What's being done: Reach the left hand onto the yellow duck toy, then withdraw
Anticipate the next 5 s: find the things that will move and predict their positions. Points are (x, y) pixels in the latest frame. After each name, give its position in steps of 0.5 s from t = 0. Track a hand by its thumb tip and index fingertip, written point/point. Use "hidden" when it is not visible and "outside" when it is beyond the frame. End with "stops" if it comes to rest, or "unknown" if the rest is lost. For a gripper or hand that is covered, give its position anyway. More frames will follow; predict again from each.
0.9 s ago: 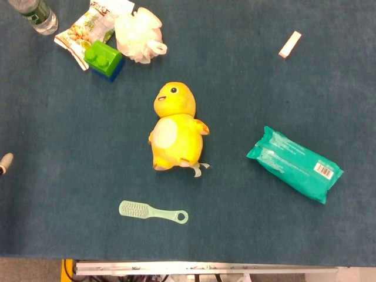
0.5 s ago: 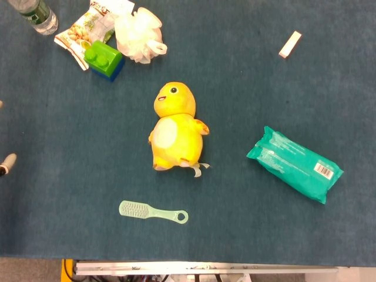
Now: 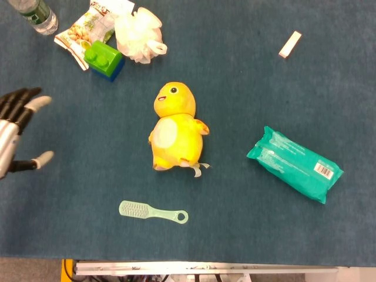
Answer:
robot hand: (52, 153)/(50, 99) (110, 166)/(125, 110) (146, 175)/(165, 118) (175, 180)/(197, 123) (187, 179)/(209, 123) (191, 189)/(216, 135) (195, 187)/(219, 132) (197, 185)/(220, 131) (197, 190)/(220, 135) (197, 182)/(220, 128) (196, 185)/(219, 131)

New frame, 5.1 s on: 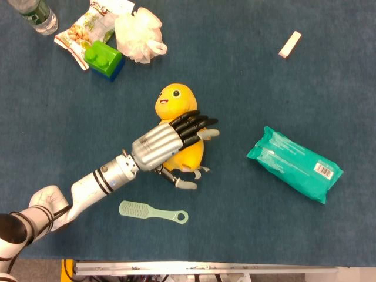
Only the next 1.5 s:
robot hand: (196, 187)/(219, 133) (182, 185)/(204, 128) (135, 150)/(144, 90) (91, 126)/(87, 65)

